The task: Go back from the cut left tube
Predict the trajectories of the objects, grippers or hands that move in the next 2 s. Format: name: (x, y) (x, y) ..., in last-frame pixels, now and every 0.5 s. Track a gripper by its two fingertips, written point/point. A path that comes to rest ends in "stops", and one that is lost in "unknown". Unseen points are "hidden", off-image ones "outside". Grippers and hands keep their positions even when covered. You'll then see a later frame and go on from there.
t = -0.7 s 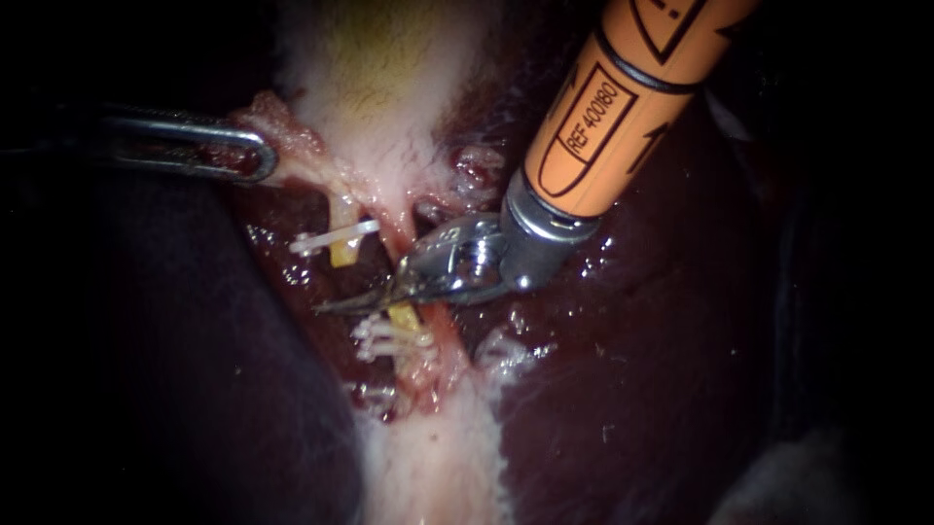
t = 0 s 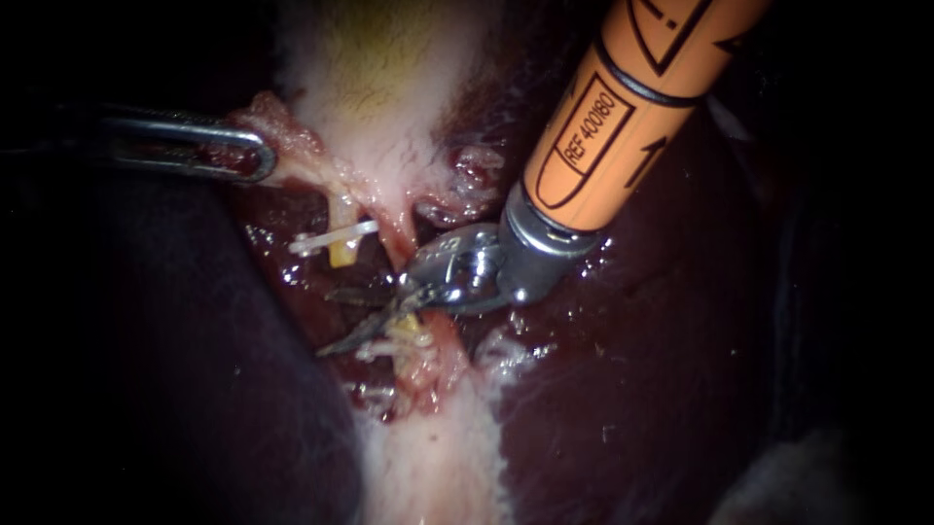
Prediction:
gallbladder with clipped duct: (376, 99) (376, 98) (375, 96) (392, 101) (409, 105)
left gripper: (276, 157)/(270, 166) (275, 155)/(269, 164) (273, 152)/(267, 160) (307, 160)/(301, 168) (341, 168)/(334, 176)
right gripper: (327, 295)/(317, 354) (438, 289)/(437, 360) (578, 280)/(587, 366) (582, 278)/(590, 363) (587, 276)/(594, 360)

